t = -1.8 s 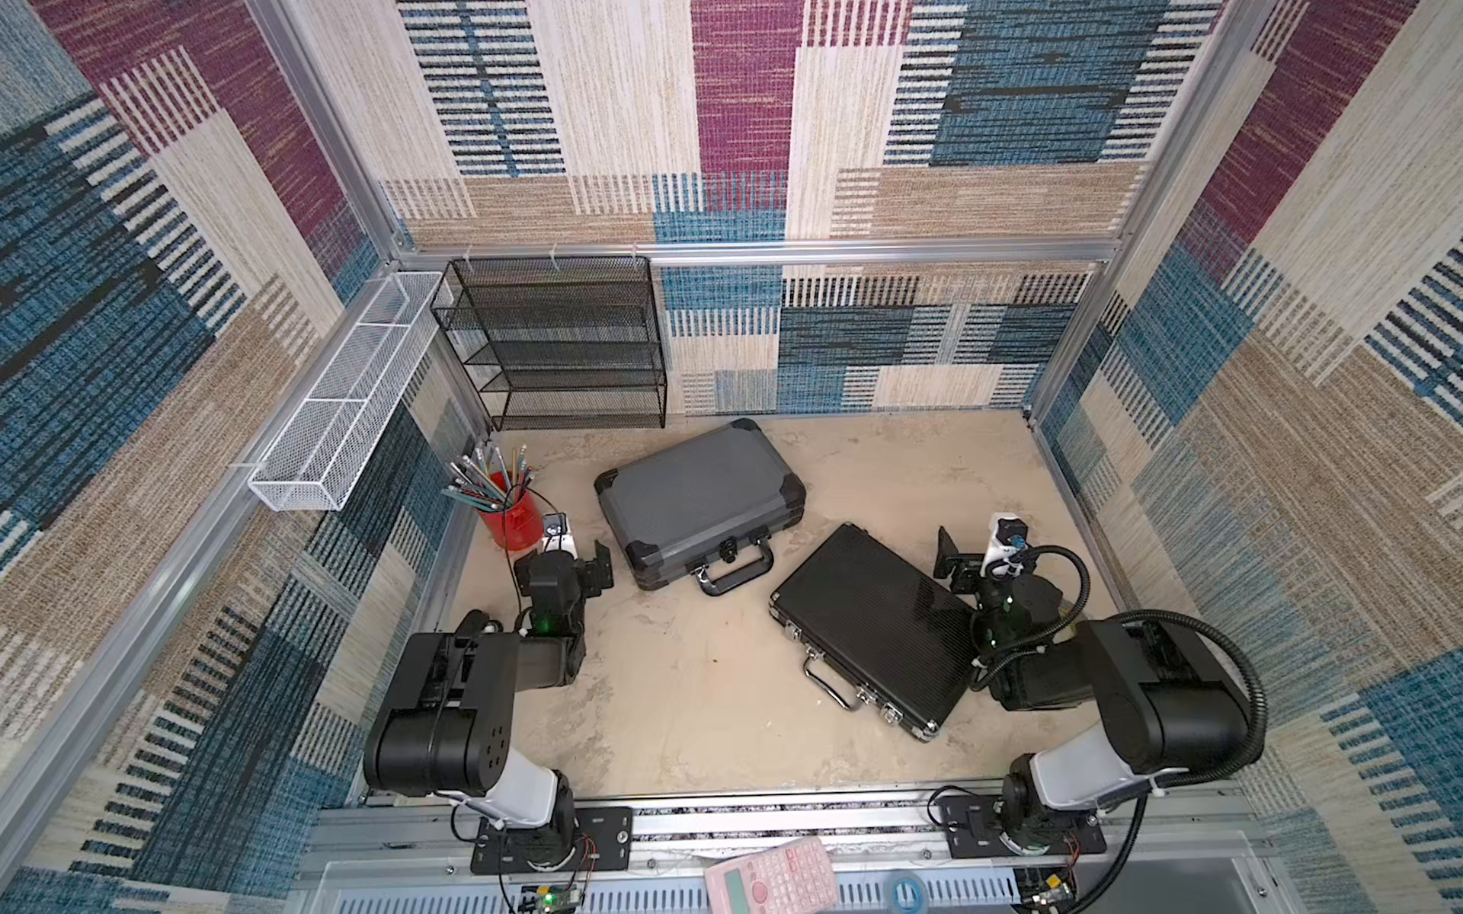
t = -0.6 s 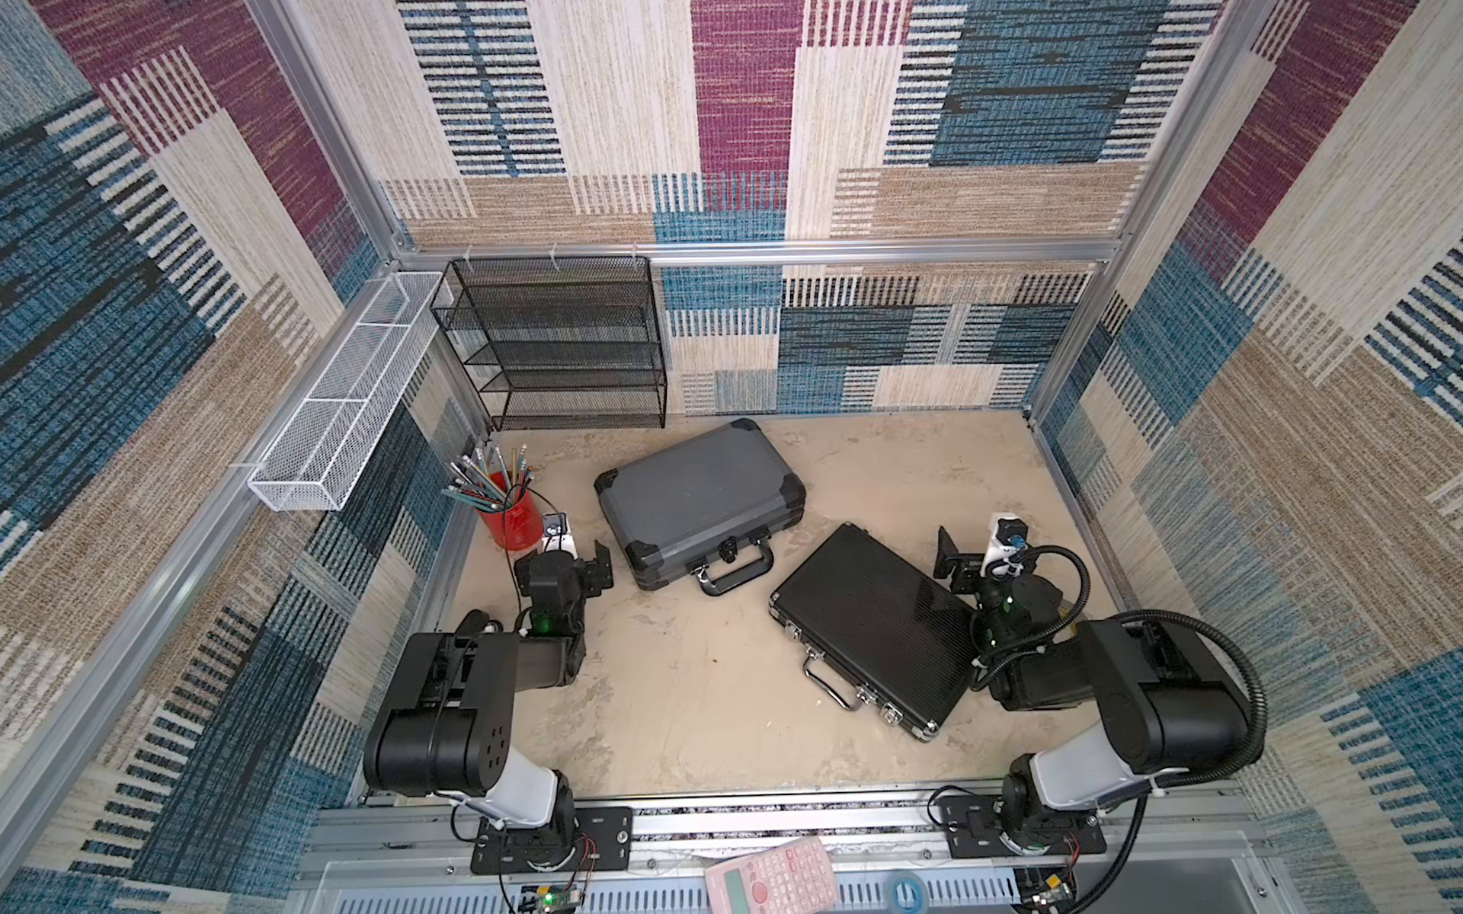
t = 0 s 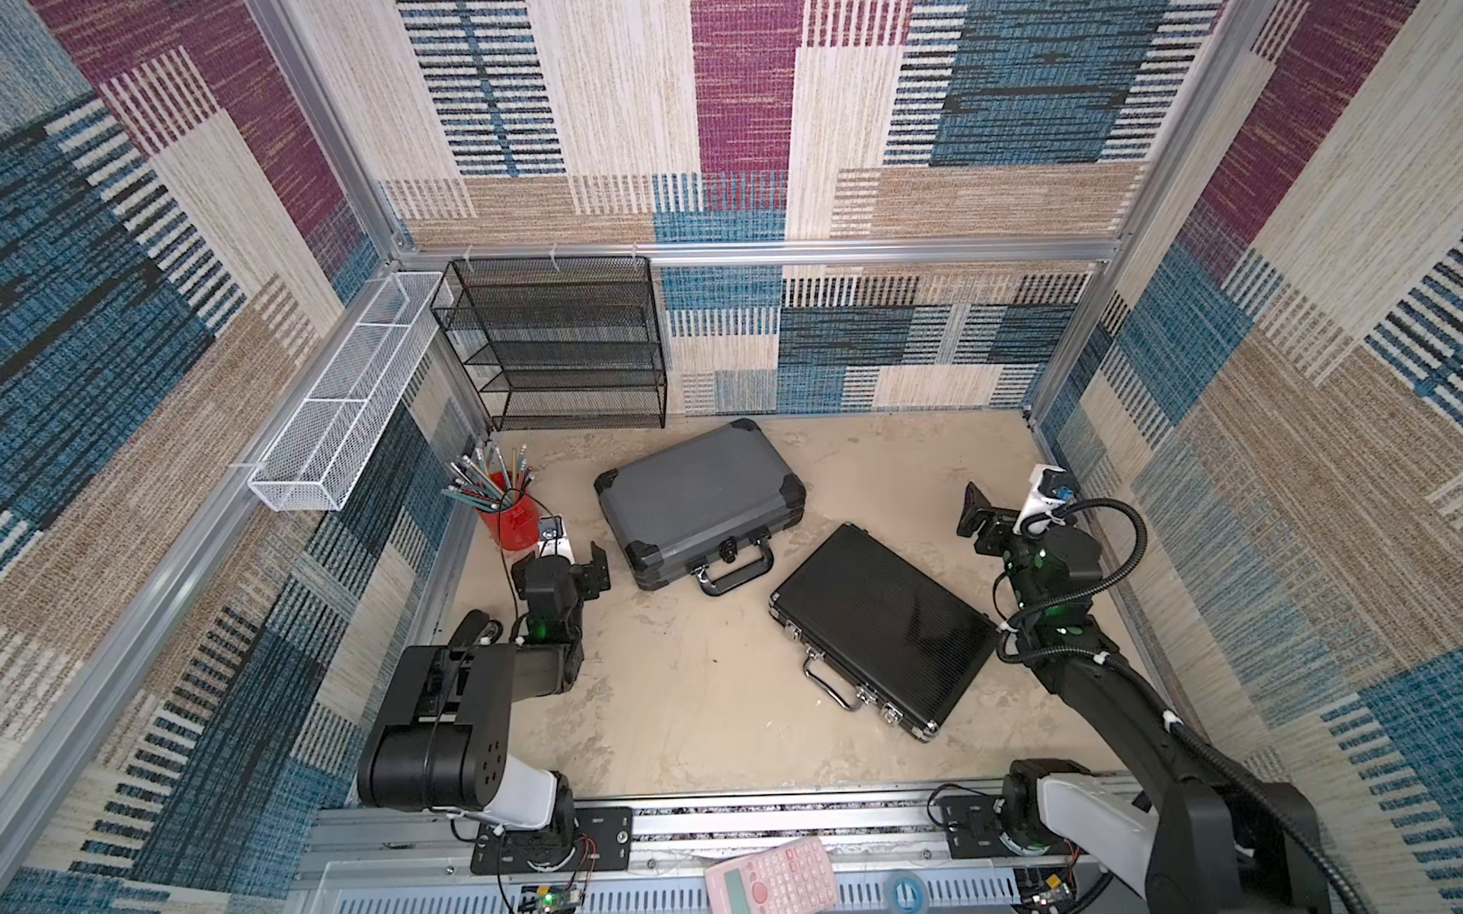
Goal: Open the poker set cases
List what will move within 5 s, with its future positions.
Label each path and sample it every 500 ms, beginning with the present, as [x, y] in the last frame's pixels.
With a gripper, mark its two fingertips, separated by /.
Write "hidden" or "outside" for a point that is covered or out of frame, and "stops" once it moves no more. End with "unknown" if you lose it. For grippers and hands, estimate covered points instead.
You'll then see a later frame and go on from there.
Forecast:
black poker case with silver handle: [882, 628] [882, 628] [882, 628] [882, 628] [882, 628] [882, 624] [881, 618] [880, 610] [881, 597] stops
robot's left gripper: [535, 554]/[591, 545] [545, 506]/[604, 499] [729, 508]/[782, 527] [780, 523]/[830, 544] [798, 547]/[841, 568] [797, 570]/[831, 581] [801, 566]/[823, 571] [804, 557]/[825, 558] [808, 542]/[829, 541] [811, 534]/[833, 531] [801, 548]/[832, 546]
robot's right gripper: [970, 485]/[1031, 495] [968, 538]/[1018, 564] [971, 573]/[1010, 612] [973, 594]/[1008, 642] [960, 616]/[993, 664] [949, 625]/[979, 665] [946, 614]/[974, 649] [941, 594]/[972, 627] [936, 576]/[970, 608] [936, 557]/[975, 586] [934, 537]/[978, 564]

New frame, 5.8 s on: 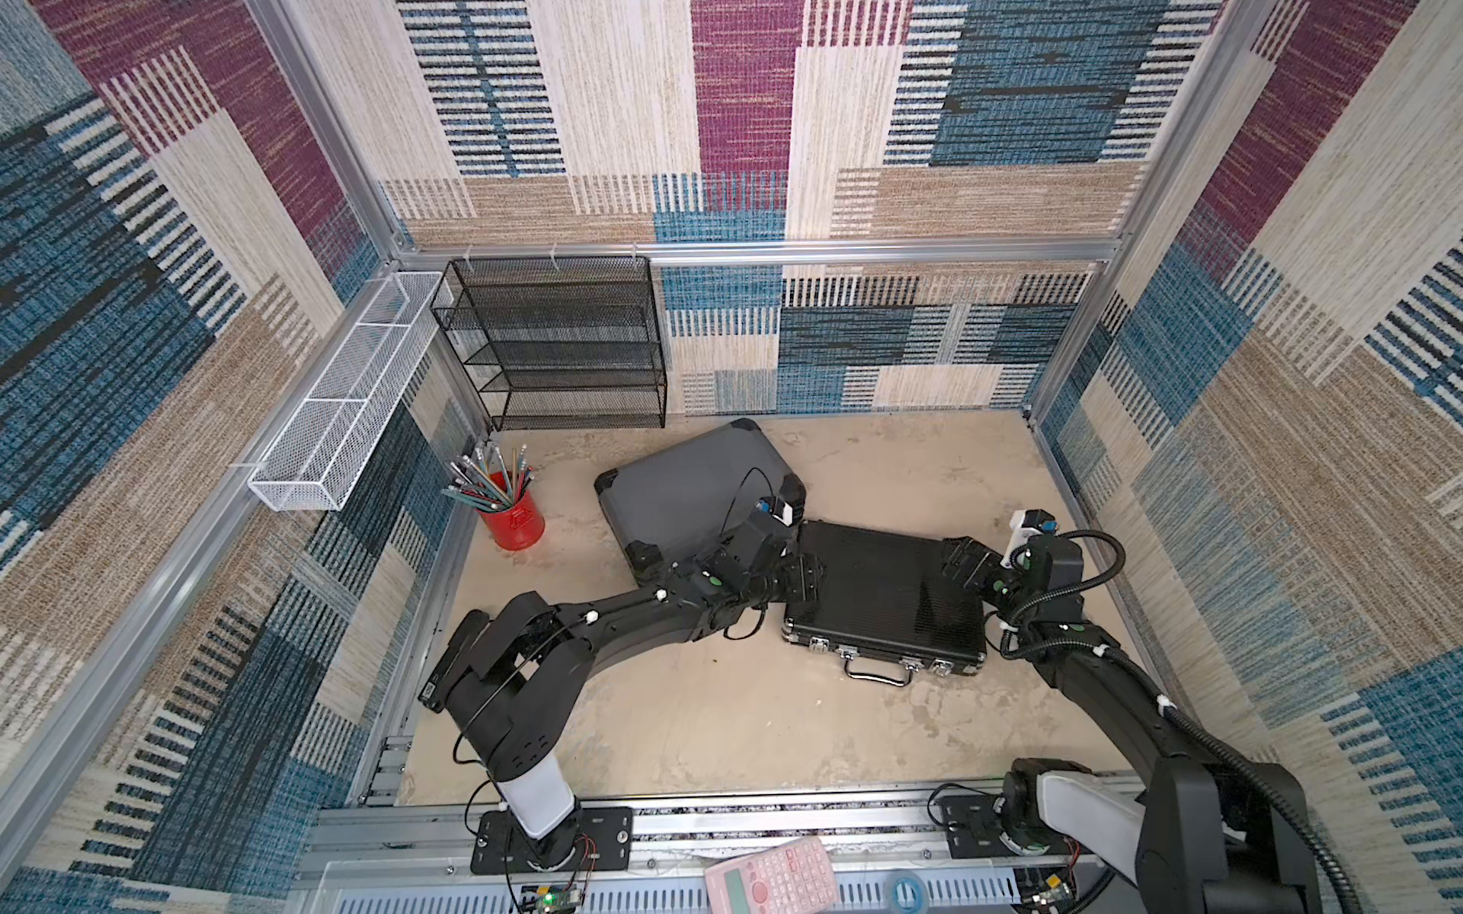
robot's left gripper: [789, 571]/[827, 571] [789, 612]/[826, 606] [812, 580]/[842, 573] [805, 559]/[836, 554] [788, 537]/[838, 533] [787, 631]/[835, 624] [820, 635]/[856, 618] [819, 635]/[850, 615] [815, 627]/[841, 608] stops
robot's right gripper: [943, 542]/[987, 568] [939, 581]/[980, 608] [951, 576]/[990, 603] [943, 561]/[982, 588] [937, 563]/[978, 589] [940, 564]/[982, 589] stops

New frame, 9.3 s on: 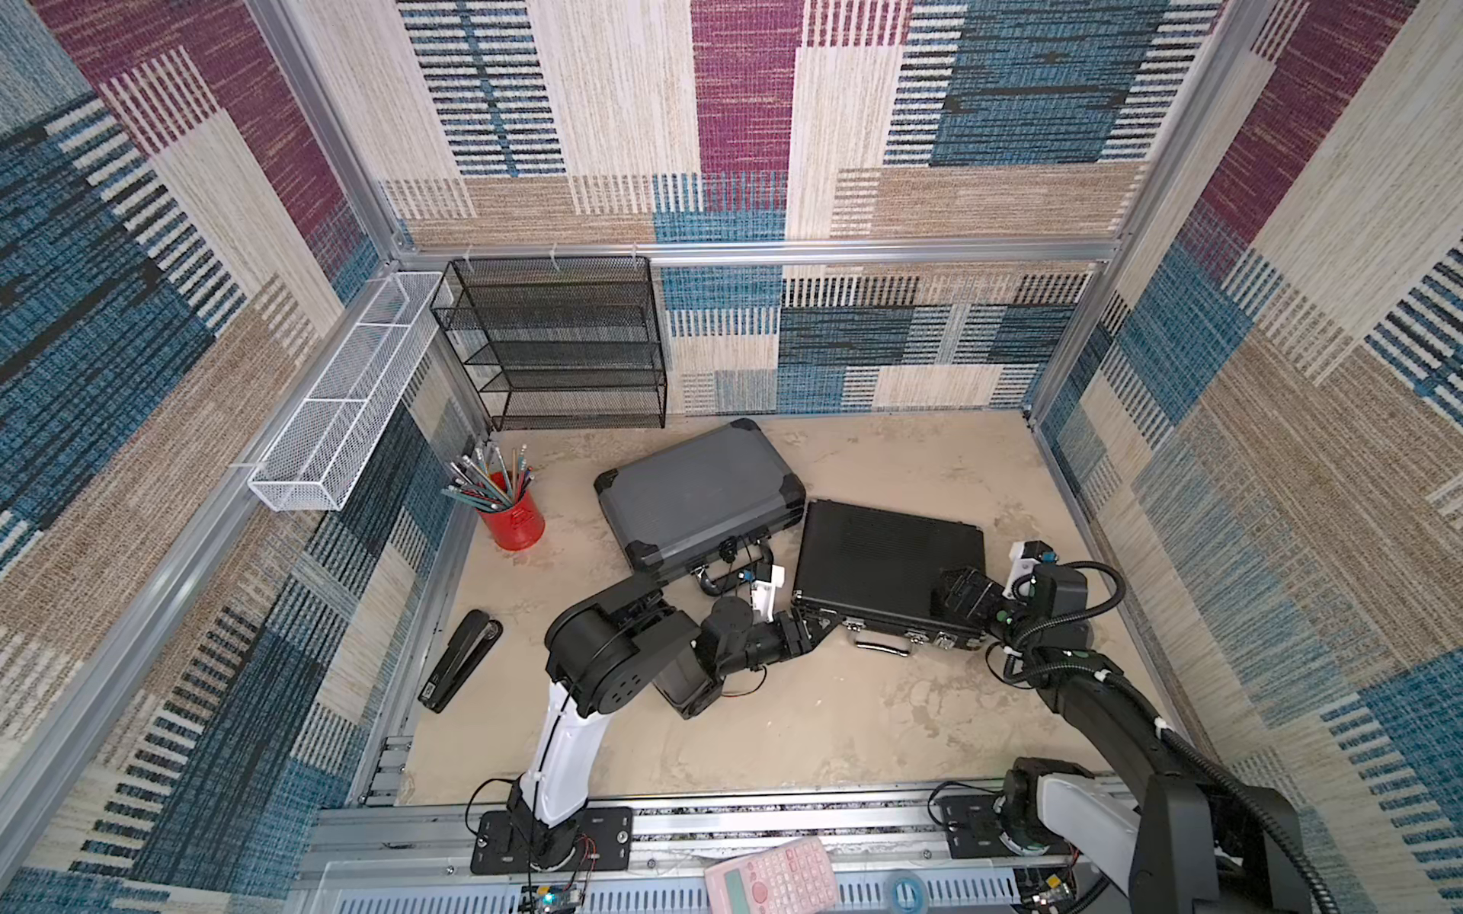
robot's left gripper: [823, 627]/[839, 621] [823, 629]/[840, 623] [824, 635]/[841, 629] [824, 634]/[840, 628] [827, 630]/[842, 622] [824, 622]/[840, 614] [817, 622]/[833, 613] [809, 614]/[828, 606] [786, 586]/[825, 582] [792, 595]/[832, 592] [806, 576]/[839, 571]
robot's right gripper: [941, 575]/[983, 601] [941, 574]/[983, 601] [941, 574]/[983, 601] [942, 574]/[984, 601] [943, 577]/[984, 604] [944, 576]/[986, 604] [947, 577]/[989, 604] [955, 582]/[998, 611] [954, 598]/[995, 631] [946, 607]/[983, 643] [947, 596]/[978, 631]

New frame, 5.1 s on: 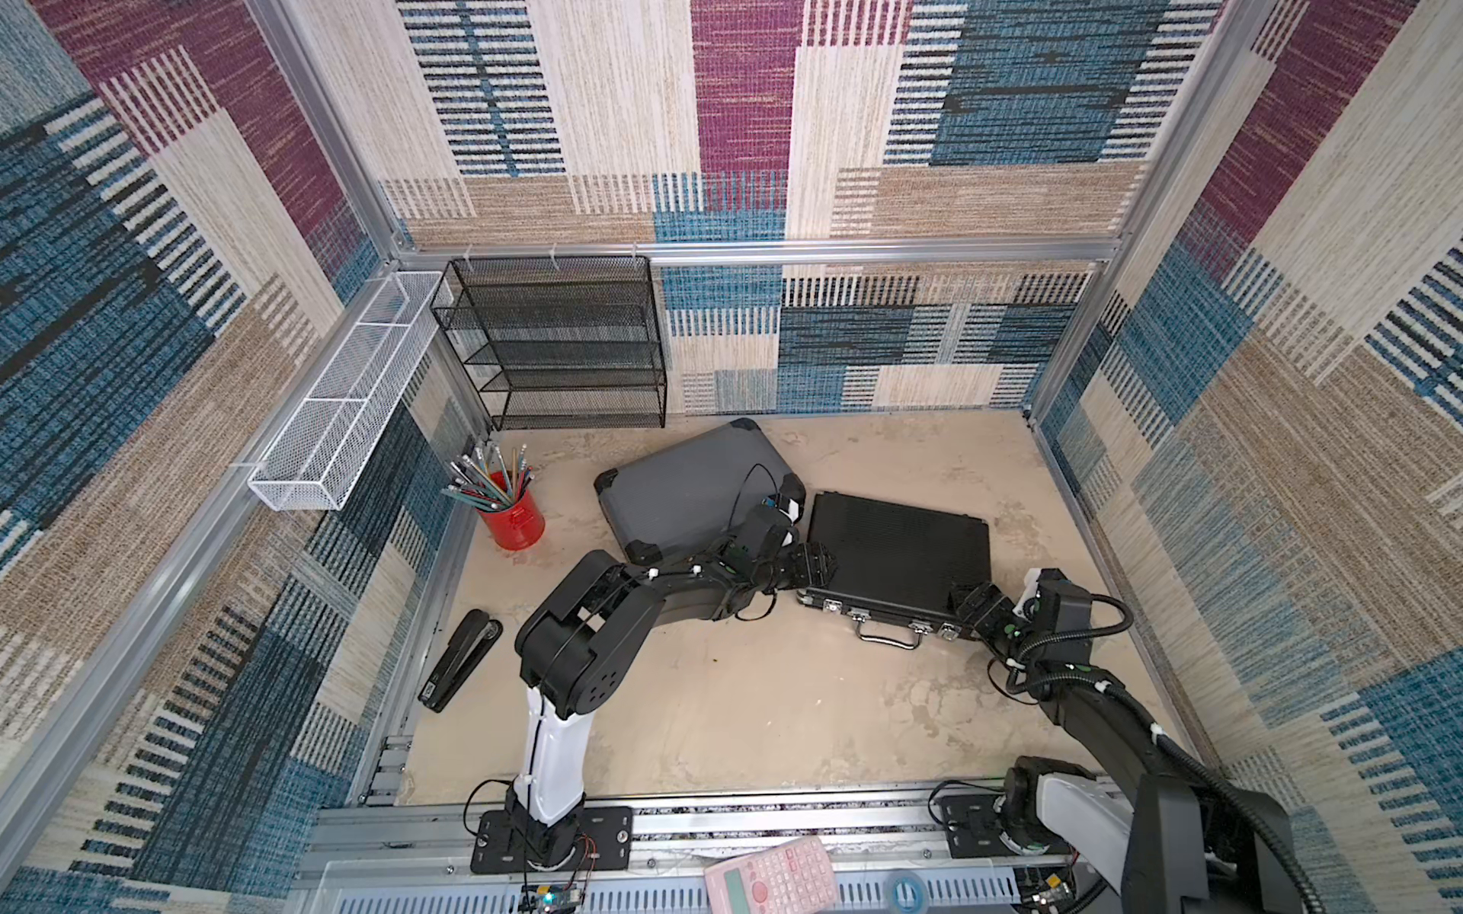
robot's right gripper: [949, 590]/[979, 624] [951, 578]/[986, 615] [962, 590]/[998, 629] [953, 604]/[987, 642] [936, 614]/[966, 651] [931, 610]/[958, 643] [933, 605]/[959, 637] [937, 601]/[966, 635] [943, 600]/[970, 634] [941, 602]/[968, 632] [933, 605]/[955, 629]

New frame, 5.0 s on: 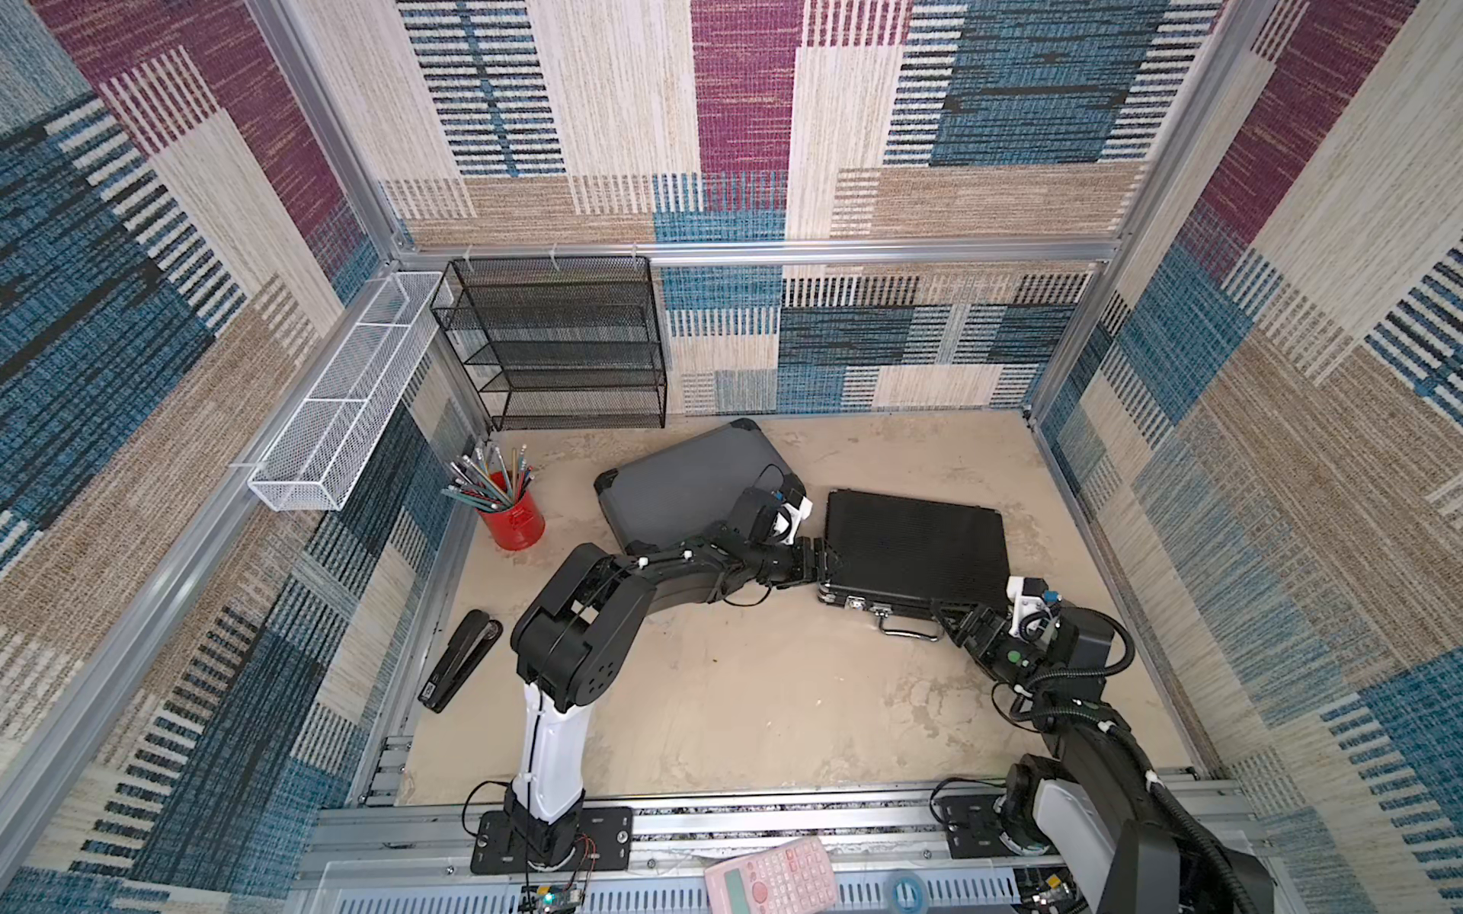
robot's right gripper: [933, 605]/[955, 629] [937, 610]/[962, 641] [947, 603]/[974, 635] [940, 608]/[963, 636] [943, 599]/[961, 628] [955, 600]/[984, 635] [946, 602]/[971, 632] [946, 601]/[972, 630] [945, 599]/[971, 627] stops

